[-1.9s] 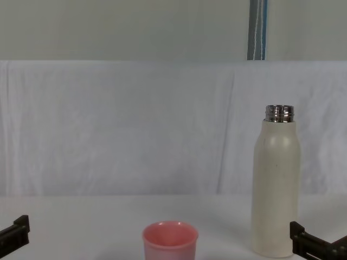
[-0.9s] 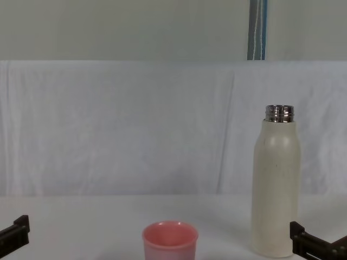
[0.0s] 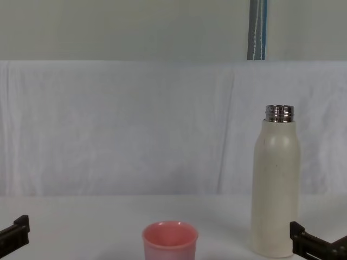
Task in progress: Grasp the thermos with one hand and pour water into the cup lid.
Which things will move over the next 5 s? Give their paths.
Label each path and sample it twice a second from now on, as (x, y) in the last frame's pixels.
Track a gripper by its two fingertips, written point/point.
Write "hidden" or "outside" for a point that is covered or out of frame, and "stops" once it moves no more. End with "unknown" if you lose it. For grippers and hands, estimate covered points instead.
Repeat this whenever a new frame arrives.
robot's right gripper: (291, 222)/outside (291, 222)/outside (291, 222)/outside (296, 216)/outside (299, 195)/(346, 196) (289, 180)/(333, 180) (282, 192)/(323, 191) (271, 200)/(313, 196) (269, 209)/(309, 205) (262, 197)/(302, 194) (255, 185)/(293, 183)

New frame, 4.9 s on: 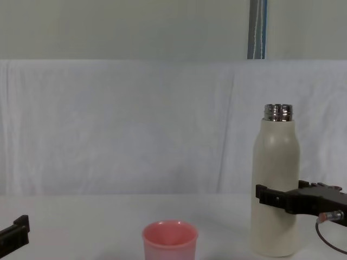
cream thermos bottle: (275, 185) (273, 184) (273, 184) (273, 184) (273, 184) (277, 171) (281, 159) (298, 138) (312, 135) (298, 159) (277, 173)
robot's right gripper: (256, 186)/(294, 183) (250, 185)/(288, 183) (247, 186)/(284, 184) (248, 186)/(284, 184) (248, 186)/(284, 185) (248, 186)/(284, 185) (255, 164)/(291, 163) (274, 144)/(311, 136) (291, 149)/(330, 127) (281, 185)/(315, 150) (257, 204)/(284, 160)

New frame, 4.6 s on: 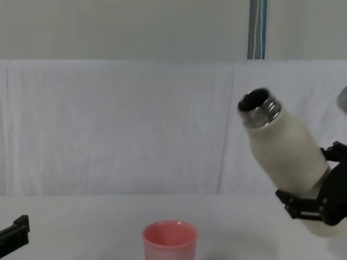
cream thermos bottle: (294, 165) (272, 174) (257, 176) (252, 168) (237, 167) (240, 173) (245, 181) (242, 186) (236, 186) (231, 188) (230, 188)
robot's right gripper: (276, 191)/(308, 153) (253, 205)/(279, 161) (249, 201)/(271, 156) (243, 190)/(265, 147) (229, 190)/(248, 146) (232, 194)/(248, 149) (242, 204)/(255, 157) (240, 209)/(251, 161) (234, 208)/(244, 160) (230, 210)/(238, 162) (228, 213)/(236, 165)

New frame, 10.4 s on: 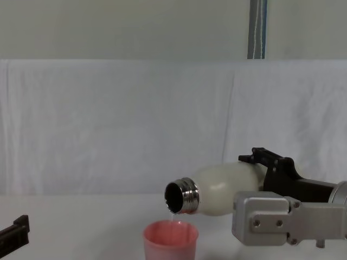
cream thermos bottle: (234, 188) (234, 186) (233, 186) (233, 187) (234, 188) (235, 187) (235, 180) (240, 157) (257, 138) (281, 125) (294, 126)
robot's right gripper: (235, 206)/(240, 159) (235, 204)/(239, 157) (234, 204)/(238, 157) (235, 205)/(239, 158) (236, 206)/(240, 158) (236, 206)/(240, 158) (233, 203)/(240, 155) (229, 181)/(249, 137) (239, 158)/(268, 126) (259, 142)/(294, 121) (279, 134)/(316, 124)

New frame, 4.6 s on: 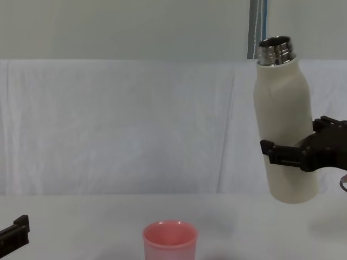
cream thermos bottle: (285, 122) (297, 127) (308, 132) (315, 137) (305, 146) (290, 162) (283, 174) (285, 178) (286, 178) (284, 179) (283, 181)
robot's right gripper: (261, 141)/(296, 122) (284, 134)/(321, 126) (291, 141)/(329, 137) (289, 142)/(326, 142) (278, 152)/(313, 151) (264, 168)/(298, 164) (256, 181)/(289, 177) (262, 181)/(296, 180) (261, 180)/(296, 179) (260, 180)/(295, 179) (259, 183)/(293, 182)

